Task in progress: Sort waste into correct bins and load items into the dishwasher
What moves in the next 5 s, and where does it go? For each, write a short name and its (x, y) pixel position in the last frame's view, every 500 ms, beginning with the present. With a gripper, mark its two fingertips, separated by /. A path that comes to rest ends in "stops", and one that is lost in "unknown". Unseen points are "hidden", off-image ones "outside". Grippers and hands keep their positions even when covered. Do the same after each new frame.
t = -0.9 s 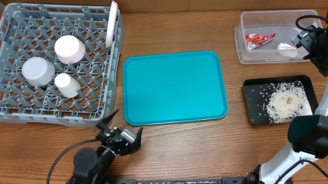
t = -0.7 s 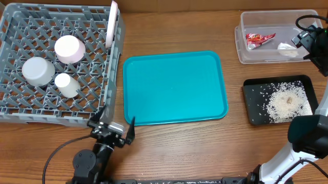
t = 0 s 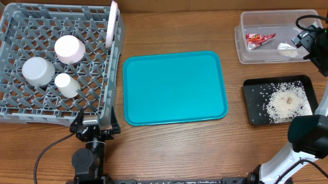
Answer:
robot's right gripper: (299, 49)/(322, 70) (299, 49)/(322, 70) (299, 49)/(322, 70) (304, 47)/(327, 69) outside (290, 69)/(307, 88) (257, 95)/(272, 102) (248, 99)/(268, 104) (242, 102)/(269, 103) stops

